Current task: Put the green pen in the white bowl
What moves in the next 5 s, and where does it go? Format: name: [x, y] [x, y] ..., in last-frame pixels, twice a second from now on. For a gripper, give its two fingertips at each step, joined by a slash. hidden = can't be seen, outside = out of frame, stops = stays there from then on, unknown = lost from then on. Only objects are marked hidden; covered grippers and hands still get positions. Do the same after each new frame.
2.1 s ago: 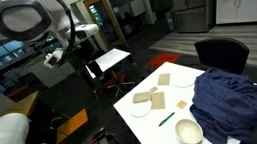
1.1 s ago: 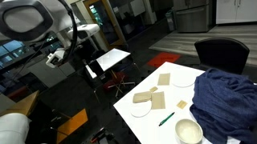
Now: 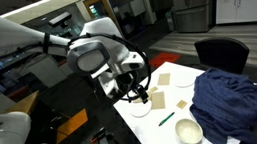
green pen: [167, 119] [167, 119] [167, 119] [167, 119] [167, 119] [167, 119] [167, 119] [167, 119] [167, 119] [167, 118] [168, 113]
gripper: [146, 102]/[136, 92] [154, 117]/[143, 106] [159, 121]/[147, 112] [160, 121]/[148, 112] [161, 123]/[149, 114] [165, 120]/[153, 112] [169, 122]/[158, 114] [172, 123]/[161, 116] [172, 124]/[165, 119] [169, 121]/[167, 120] [167, 115]/[165, 114]

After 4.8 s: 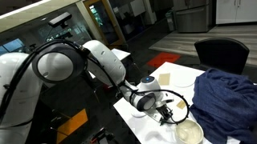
green pen: [166, 116] [170, 108] [174, 103] [182, 107] [188, 115] [192, 122] [195, 126] [193, 128] [191, 130] stops
gripper: [167, 119]/[166, 118] [167, 109]/[166, 108] [175, 103]/[174, 102] [184, 108]/[183, 107] [189, 117]/[188, 115] [193, 125]/[191, 122] [196, 129]/[194, 127] [196, 128]/[194, 126] [194, 129]/[188, 119] [194, 126]/[184, 112] [180, 116]/[171, 105]

